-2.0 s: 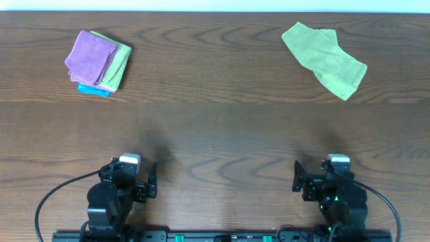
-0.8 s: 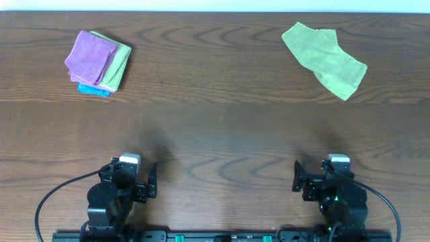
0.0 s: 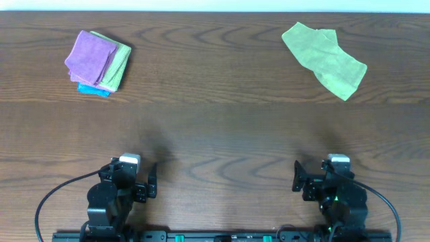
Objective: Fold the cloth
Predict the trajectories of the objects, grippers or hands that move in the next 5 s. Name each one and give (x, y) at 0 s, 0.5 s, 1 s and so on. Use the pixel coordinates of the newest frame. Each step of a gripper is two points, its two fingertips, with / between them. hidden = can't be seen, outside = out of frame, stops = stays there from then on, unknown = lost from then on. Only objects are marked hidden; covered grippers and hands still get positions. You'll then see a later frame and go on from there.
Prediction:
light green cloth: (325, 60) (325, 60) (325, 60) (325, 60) (325, 60) (324, 60) (321, 61) (299, 69) (248, 92) (200, 125) (245, 103)
robot's right gripper: (297, 163)/(330, 163) (300, 141)/(323, 147) (293, 125)/(315, 133) (300, 79)/(333, 88) (331, 78)/(359, 93) (326, 69)/(352, 84) (328, 82)/(344, 91) (305, 92)/(305, 92) (224, 110)/(224, 110) (224, 108)/(224, 108) (298, 89)/(298, 89)

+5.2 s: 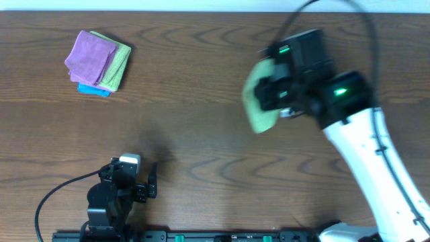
light green cloth: (263, 94) (211, 124) (210, 124) (210, 124) (210, 124) (229, 112) (248, 100) (267, 89) (177, 151) (234, 140) (235, 141)
robot's right gripper: (247, 96)/(260, 94) (220, 128)/(249, 111) (253, 126)/(280, 121) (252, 114)/(268, 112) (255, 118)/(264, 118) (261, 120)/(261, 120) (266, 72)/(266, 72) (255, 80)/(255, 80) (198, 108)/(198, 108) (265, 93)/(303, 83) (239, 113)/(259, 106)

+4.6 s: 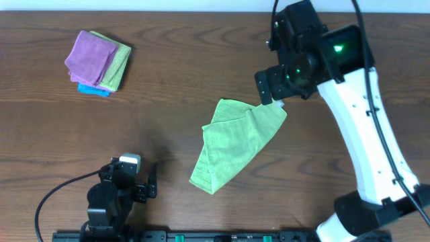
light green cloth: (235, 141) (235, 141) (235, 141) (235, 141) (235, 141) (238, 142) (239, 142) (240, 144) (242, 146) stops
robot's right gripper: (264, 93)/(302, 83) (227, 122)/(245, 113) (208, 148)/(221, 138) (202, 159)/(211, 151) (209, 156)/(216, 150) (218, 156)/(218, 156) (230, 150)/(230, 150) (261, 173)/(264, 172) (247, 171)/(252, 170) (250, 149)/(261, 146) (260, 143)/(271, 142)

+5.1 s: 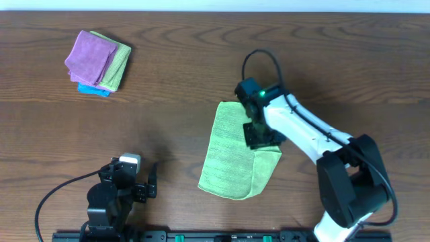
light green cloth: (243, 148) (243, 148) (247, 153) (247, 153) (249, 155) stops
robot's left gripper: (123, 159)/(155, 165) (123, 159)/(155, 165) (123, 159)/(155, 165) (123, 159)/(155, 165) (123, 159)/(155, 165) (123, 159)/(155, 165) (152, 155)/(178, 167) (164, 144)/(184, 155) (206, 122)/(231, 136) (229, 126)/(251, 146) (232, 133)/(252, 154)
robot's right gripper: (257, 147)/(268, 145) (260, 157)/(263, 156) (273, 166)/(273, 166) (281, 165)/(285, 165) (275, 170)/(276, 170) (287, 155)/(287, 155) (291, 209)/(291, 209) (284, 206)/(284, 206) (292, 197)/(292, 197) (324, 196)/(324, 196) (325, 196)/(325, 196)

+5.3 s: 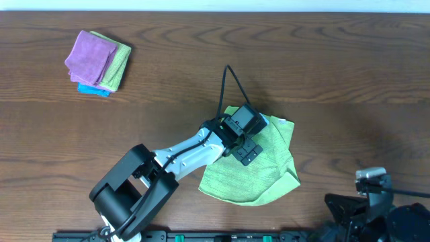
light green cloth: (250, 156) (249, 155) (235, 147) (222, 140) (218, 140) stops
robot's left gripper: (235, 130)/(254, 152) (234, 134)/(253, 155) (213, 125)/(235, 143) (197, 120)/(221, 134) (192, 122)/(217, 131) (174, 110)/(202, 117) (157, 126)/(189, 138) (153, 128)/(185, 138) (154, 129)/(186, 138) (175, 132)/(176, 132) (184, 112)/(184, 112)
robot's right gripper: (326, 197)/(326, 197) (326, 197)/(326, 197) (327, 199)/(327, 199) (290, 181)/(305, 178) (270, 154)/(287, 152) (256, 139)/(270, 138) (249, 142)/(258, 140) (259, 152)/(259, 152) (274, 168)/(274, 168) (262, 144)/(262, 144) (251, 134)/(251, 134)

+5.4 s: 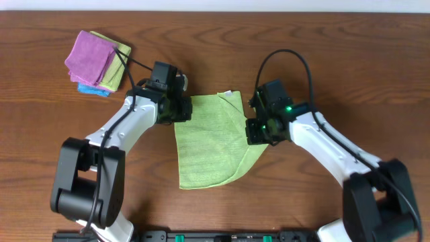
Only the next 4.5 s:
light green cloth: (216, 139) (216, 139) (217, 139) (220, 140) (224, 143) (222, 145) (217, 141) stops
robot's left gripper: (188, 113)/(188, 113) (185, 115)/(186, 115) (184, 114)/(185, 114) (185, 114)/(186, 114) (183, 113)/(184, 113) (178, 114)/(178, 114) (172, 116)/(173, 116) (162, 107)/(163, 107) (150, 159)/(151, 159) (162, 192)/(163, 192)
robot's right gripper: (250, 137)/(250, 137) (255, 151)/(255, 151) (260, 159)/(260, 159) (259, 163)/(259, 163) (260, 180)/(260, 180) (261, 182)/(261, 182) (271, 168)/(271, 168) (269, 165)/(269, 165) (277, 167)/(277, 167) (273, 183)/(273, 183)

